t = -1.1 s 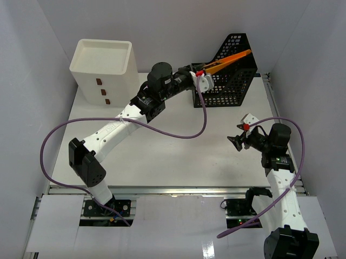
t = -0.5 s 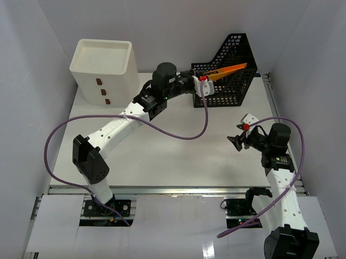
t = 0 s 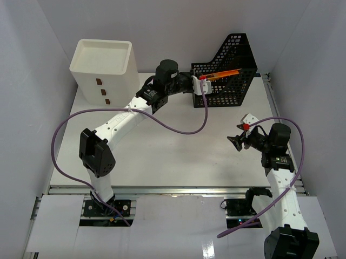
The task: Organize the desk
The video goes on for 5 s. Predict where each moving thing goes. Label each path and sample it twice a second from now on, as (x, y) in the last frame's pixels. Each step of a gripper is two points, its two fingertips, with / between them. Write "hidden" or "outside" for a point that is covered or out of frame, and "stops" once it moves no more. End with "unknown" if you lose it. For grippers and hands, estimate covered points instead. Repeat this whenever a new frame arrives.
orange folder: (217, 76) (220, 76) (220, 77) (219, 78) (217, 79) (214, 81) stops
robot's left gripper: (203, 75)/(203, 78) (207, 73)/(207, 76) (208, 76)/(208, 79) (207, 79)/(207, 82) (208, 77)/(208, 84) (220, 63)/(223, 80) (216, 47)/(225, 65) (127, 71)/(140, 72) (160, 114)/(163, 111) (178, 112)/(181, 109) (185, 96)/(189, 92)
robot's right gripper: (227, 136)/(237, 126) (227, 136)/(237, 126) (227, 136)/(237, 126) (227, 136)/(236, 126) (227, 136)/(236, 126) (227, 136)/(236, 126) (225, 139)/(233, 128) (226, 121)/(233, 112) (229, 130)/(239, 123) (232, 128)/(242, 121) (233, 128)/(243, 121)

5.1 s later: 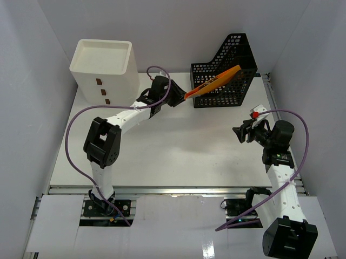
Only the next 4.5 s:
orange folder: (214, 83) (214, 81) (214, 81) (214, 80) (219, 75) (225, 79) stops
robot's left gripper: (185, 99)/(189, 95) (175, 112)/(181, 108) (177, 94)/(188, 94) (182, 90)/(197, 87) (191, 80)/(208, 79) (206, 65)/(224, 67) (198, 49)/(219, 52) (152, 76)/(171, 85) (141, 131)/(156, 142) (134, 133)/(150, 143)
robot's right gripper: (233, 127)/(243, 121) (234, 127)/(244, 121) (234, 127)/(244, 121) (234, 127)/(244, 121) (235, 127)/(245, 121) (235, 127)/(246, 121) (233, 129)/(247, 119) (242, 127)/(259, 120) (248, 129)/(267, 126) (251, 129)/(270, 128)

